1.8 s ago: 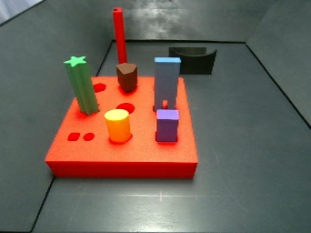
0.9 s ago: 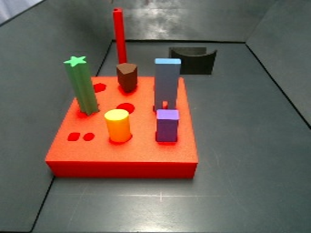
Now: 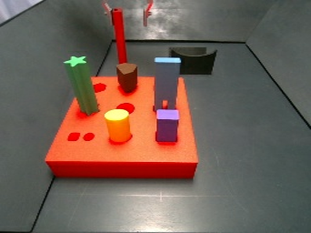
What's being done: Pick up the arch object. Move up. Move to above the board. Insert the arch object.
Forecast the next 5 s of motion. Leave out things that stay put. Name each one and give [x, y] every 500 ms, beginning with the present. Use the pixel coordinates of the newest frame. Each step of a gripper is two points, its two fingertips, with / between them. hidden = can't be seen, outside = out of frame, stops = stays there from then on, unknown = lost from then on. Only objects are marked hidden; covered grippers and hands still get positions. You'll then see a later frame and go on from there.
red arch peg: [120, 37] [128, 38] [130, 36] [132, 32] [131, 17] [131, 2] [130, 1] [136, 0] [141, 0] [146, 4] [151, 16]
gripper: [145, 26]/[116, 26] [137, 28]/[124, 28] [138, 25]/[125, 26] [140, 23]/[127, 23] [138, 3]/[124, 3] outside outside outside outside outside outside

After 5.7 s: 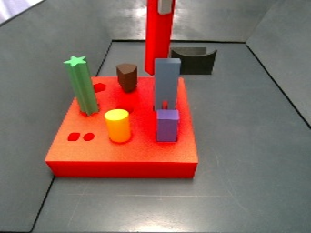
red arch peg: [159, 31] [160, 41] [161, 48] [168, 51] [162, 52] [157, 50] [157, 49] [159, 52] [157, 53] [160, 62] [169, 71]
gripper: [168, 14]/[154, 7] [162, 35]/[156, 26] [160, 42]/[160, 33] [167, 46]/[166, 37] [161, 46]/[161, 37] [152, 47]/[154, 38] [151, 42]/[153, 33] [156, 47]/[158, 38] [149, 47]/[152, 38] [155, 56]/[158, 46] [168, 67]/[170, 58]

